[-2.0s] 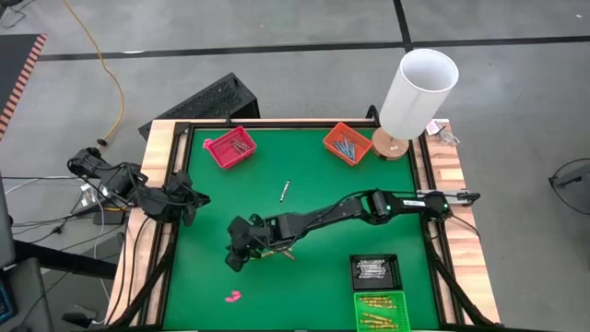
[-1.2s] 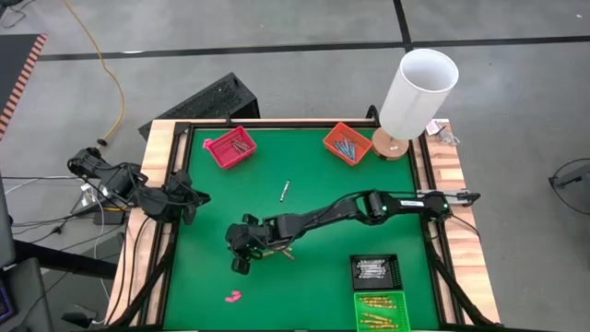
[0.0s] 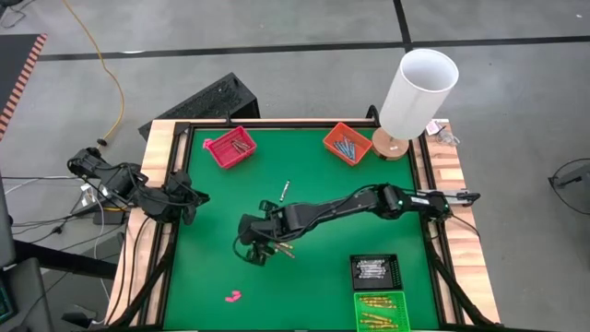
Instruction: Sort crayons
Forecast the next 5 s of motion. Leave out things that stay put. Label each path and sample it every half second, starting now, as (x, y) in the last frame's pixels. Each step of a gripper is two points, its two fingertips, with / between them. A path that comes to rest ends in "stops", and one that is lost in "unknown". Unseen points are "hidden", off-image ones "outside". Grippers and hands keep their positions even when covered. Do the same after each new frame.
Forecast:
blue crayon: hidden hidden hidden hidden hidden hidden (281, 234) hidden (301, 172) (310, 149) hidden
robot's right gripper: (250, 234)/(250, 234) (251, 244)/(246, 233) (255, 249)/(248, 240) (263, 250)/(255, 244) (265, 247)/(258, 242) (265, 243)/(263, 241) (258, 236)/(258, 236) (259, 209)/(259, 209) (296, 173)/(296, 173) (308, 146)/(308, 146) (315, 137)/(315, 137)

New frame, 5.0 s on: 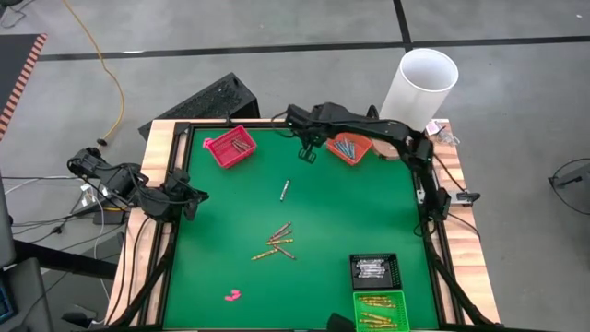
robot's right gripper: (315, 137)/(315, 137) (331, 136)/(331, 136) (334, 138)/(334, 138) (340, 141)/(342, 138) (307, 164)/(308, 162) (278, 191)/(277, 188) (288, 197)/(286, 194) (280, 195)/(278, 192) (273, 194)/(272, 191) (279, 194)/(276, 186) (284, 196)/(274, 185)

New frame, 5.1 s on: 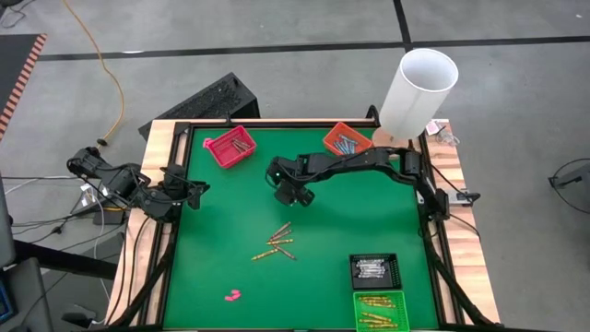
robot's right gripper: (285, 196)/(276, 186) (293, 198)/(284, 191) (297, 198)/(292, 195) (291, 195)/(291, 194) (286, 185)/(286, 185) (310, 206)/(310, 206) (322, 251)/(322, 251) (370, 246)/(370, 246) (377, 259)/(377, 259) (372, 268)/(372, 267) (374, 273)/(374, 267)

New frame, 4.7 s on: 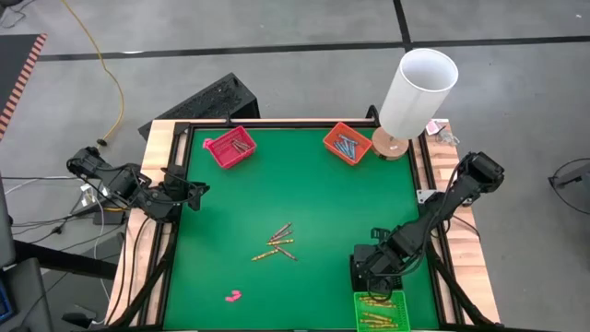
pinkish-brown crayon: (280, 231) (280, 231) (280, 231) (280, 231) (280, 231) (278, 227) (264, 212) (253, 194) (244, 181) (239, 172) hidden
robot's right gripper: (372, 269)/(372, 266) (368, 277)/(369, 270) (309, 234)/(310, 228) (282, 206)/(283, 199) (272, 224)/(271, 218) (279, 232)/(276, 226) (286, 236)/(283, 231) (285, 234)/(283, 231) (284, 232)/(284, 232) (266, 201)/(266, 201) (241, 158)/(241, 158)

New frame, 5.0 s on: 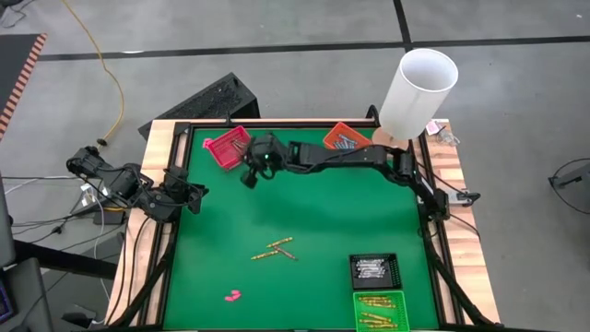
robot's left gripper: (205, 187)/(209, 190) (205, 187)/(209, 189) (205, 187)/(208, 189) (205, 187)/(208, 190) (205, 187)/(208, 189) (206, 181)/(208, 183) (222, 189)/(222, 189) (225, 187)/(225, 187) (217, 182)/(217, 182) (218, 176)/(218, 176) (246, 189)/(246, 189)
robot's right gripper: (241, 158)/(241, 158) (243, 126)/(243, 126) (245, 127)/(245, 127) (241, 139)/(241, 139) (244, 141)/(246, 139) (237, 132)/(239, 130) (287, 81)/(287, 81) (331, 109)/(331, 109) (331, 120)/(331, 120) (332, 129)/(332, 129) (334, 146)/(334, 146)

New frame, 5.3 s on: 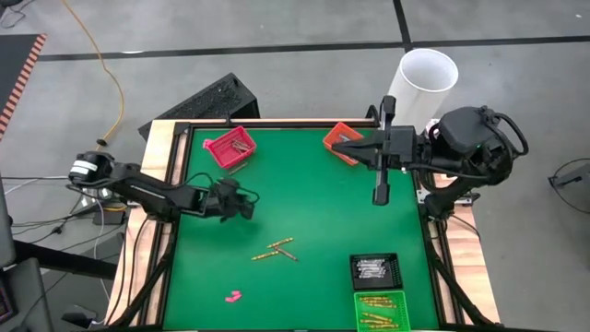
robot's left gripper: (249, 196)/(249, 196) (232, 183)/(232, 183) (221, 173)/(221, 173) (227, 174)/(227, 174) (250, 195)/(250, 195) (217, 177)/(217, 177) (217, 171)/(217, 171) (224, 174)/(224, 174) (259, 211)/(259, 211) (268, 201)/(268, 201) (239, 186)/(239, 186)
robot's right gripper: (334, 147)/(334, 147) (326, 142)/(326, 142) (320, 148)/(320, 148) (320, 150)/(320, 150) (321, 154)/(321, 154) (321, 154)/(321, 154) (321, 154)/(321, 154) (320, 159)/(320, 159) (323, 164)/(323, 164) (311, 143)/(311, 143) (315, 155)/(315, 155)

